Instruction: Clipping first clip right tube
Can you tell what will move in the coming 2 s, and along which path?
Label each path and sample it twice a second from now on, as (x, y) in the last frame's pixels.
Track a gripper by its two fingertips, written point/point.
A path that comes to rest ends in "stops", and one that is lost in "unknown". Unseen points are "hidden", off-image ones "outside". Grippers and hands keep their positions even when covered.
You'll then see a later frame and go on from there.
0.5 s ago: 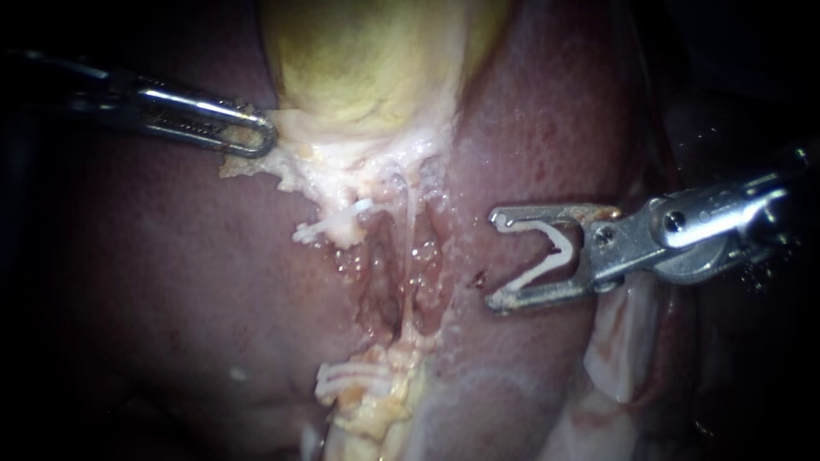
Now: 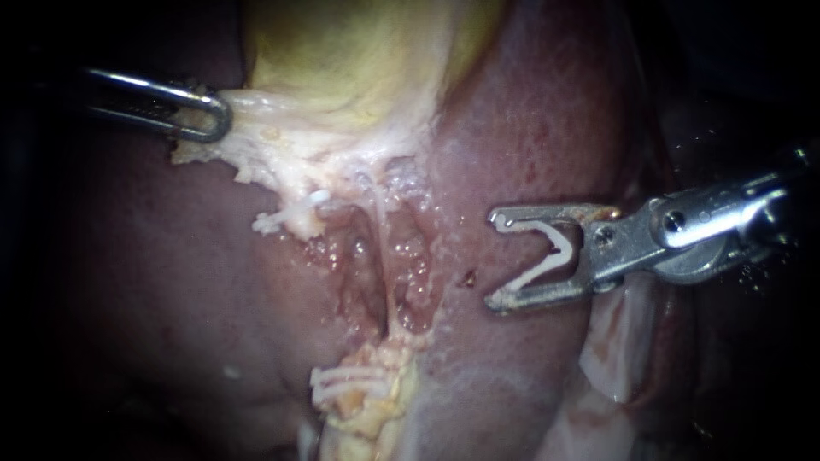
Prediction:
white surgical clip: (536, 255) (470, 282) (420, 293) (386, 310) (395, 339)
right gripper: (489, 215)/(487, 303) (425, 251)/(427, 330) (383, 268)/(378, 334) (342, 283)/(346, 351) (340, 316)/(352, 387)

